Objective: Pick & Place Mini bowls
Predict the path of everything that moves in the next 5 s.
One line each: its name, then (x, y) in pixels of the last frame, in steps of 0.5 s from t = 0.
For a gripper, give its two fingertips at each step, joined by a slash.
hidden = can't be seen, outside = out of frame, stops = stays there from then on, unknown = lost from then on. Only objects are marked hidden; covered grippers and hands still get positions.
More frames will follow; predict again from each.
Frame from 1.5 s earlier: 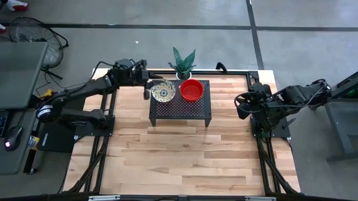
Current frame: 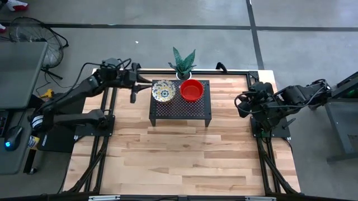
robot's left gripper: (153, 82)/(153, 85) (138, 95)/(138, 98) (139, 101)/(139, 104) (140, 99)/(140, 102) (136, 95)/(136, 98) (137, 99)/(138, 102) (141, 104)/(141, 106) stops
robot's right gripper: (238, 96)/(242, 93) (236, 105)/(239, 102) (232, 103)/(234, 101) (231, 103)/(233, 102) (229, 100)/(230, 98) (226, 104)/(227, 101) (224, 109)/(225, 105) stops

